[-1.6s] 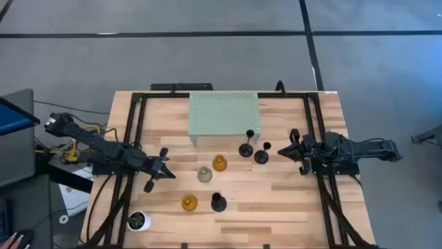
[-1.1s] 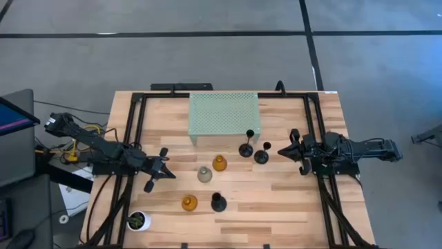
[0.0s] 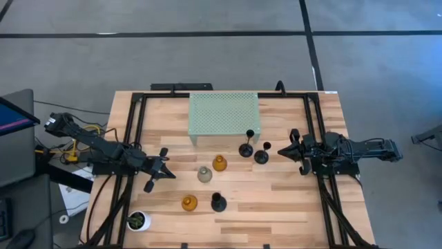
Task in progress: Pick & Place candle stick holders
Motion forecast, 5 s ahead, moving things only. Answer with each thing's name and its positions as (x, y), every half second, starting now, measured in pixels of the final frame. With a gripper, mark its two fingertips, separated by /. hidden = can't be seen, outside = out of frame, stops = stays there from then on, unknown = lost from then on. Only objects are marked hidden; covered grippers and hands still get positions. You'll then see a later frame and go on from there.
robot's left gripper: (175, 178)/(175, 178) (175, 178)/(175, 178) (176, 178)/(176, 178) (176, 178)/(176, 178) (178, 176)/(177, 176) (177, 174)/(177, 174) (177, 173)/(177, 174) (184, 173)/(184, 173) (190, 186)/(190, 187) (193, 188)/(193, 188) (198, 191)/(198, 192)
robot's right gripper: (278, 152)/(278, 152) (278, 152)/(278, 152) (278, 152)/(278, 152) (278, 152)/(278, 152) (278, 152)/(278, 152) (278, 152)/(278, 152) (278, 152)/(278, 152) (280, 156)/(280, 156) (284, 154)/(284, 154) (273, 164)/(273, 164) (277, 175)/(277, 175)

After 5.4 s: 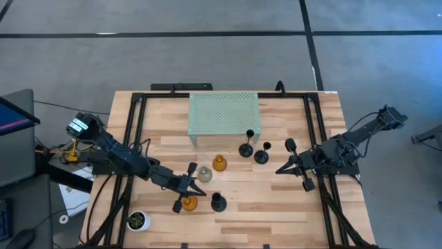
tall black candlestick holder: (218, 202) (218, 202) (218, 202) (218, 202) (218, 202) (217, 198) (215, 192) (213, 187) (209, 163) (204, 111) (204, 91)
robot's left gripper: (206, 195)/(206, 195) (208, 193)/(208, 193) (216, 197)/(216, 197) (217, 195)/(215, 202) (223, 197)/(220, 207) (223, 201)/(222, 203) (223, 198)/(223, 200) (218, 187)/(218, 187) (213, 158)/(213, 159) (208, 106)/(208, 106) (207, 87)/(207, 88)

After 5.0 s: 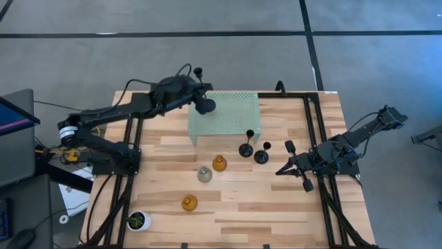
robot's left gripper: (207, 87)/(207, 88) (205, 83)/(205, 84) (208, 85)/(208, 85) (207, 85)/(211, 88) (205, 82)/(211, 88) (189, 96)/(194, 101) (201, 142)/(201, 146) (208, 169)/(208, 169) (221, 168)/(221, 168) (233, 165)/(233, 165) (238, 156)/(238, 156)

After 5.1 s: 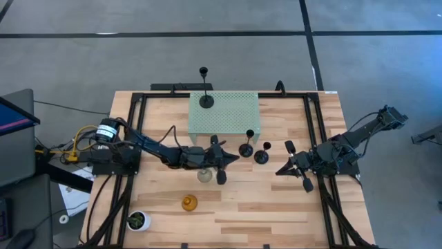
robot's left gripper: (239, 158)/(239, 158) (243, 154)/(243, 154) (245, 145)/(245, 147) (244, 141)/(246, 149) (246, 137)/(249, 146) (249, 137)/(252, 145) (248, 135)/(251, 143) (247, 133)/(251, 141) (248, 133)/(251, 141) (248, 133)/(252, 141) (254, 133)/(256, 141)

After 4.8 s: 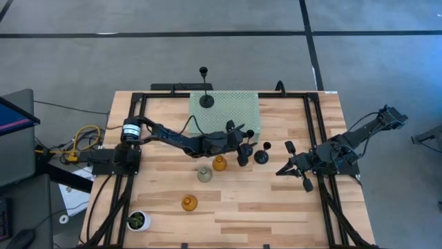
medium black candlestick holder: (247, 144) (247, 144) (245, 146) (234, 146) (228, 128) (233, 123) (237, 126) (238, 132) (238, 133) (238, 134) (241, 127)
robot's left gripper: (253, 135)/(256, 142) (253, 136)/(255, 140) (253, 141)/(254, 143) (242, 143)/(243, 145) (230, 110)/(231, 112) (236, 102)/(237, 103) (242, 118)/(243, 119) (243, 123)/(244, 125) (244, 124)/(244, 126) (243, 125)/(244, 127) (229, 118)/(230, 122)
robot's right gripper: (276, 175)/(276, 175) (277, 175)/(277, 175) (277, 175)/(277, 175) (277, 175)/(277, 175) (276, 175)/(276, 175) (276, 174)/(276, 174) (266, 148)/(266, 147) (248, 141)/(250, 130) (233, 139)/(234, 130) (232, 133)/(232, 132) (237, 126)/(237, 126)

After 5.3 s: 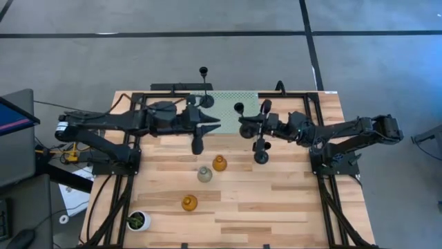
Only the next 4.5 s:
medium black candlestick holder: (244, 122) (233, 109) (230, 91) (227, 88) (226, 85) (227, 85) (228, 88) stops
robot's left gripper: (220, 122)/(220, 126) (204, 142)/(204, 143) (191, 156)/(191, 156) (188, 159)/(188, 159) stops
robot's right gripper: (239, 119)/(239, 119) (228, 106)/(228, 106) (226, 88)/(226, 88) (218, 85)/(218, 85) (222, 81)/(222, 81) (221, 81)/(221, 81) (219, 86)/(220, 84) (220, 87)/(221, 84) (225, 85)/(226, 83) (225, 85)/(225, 84)

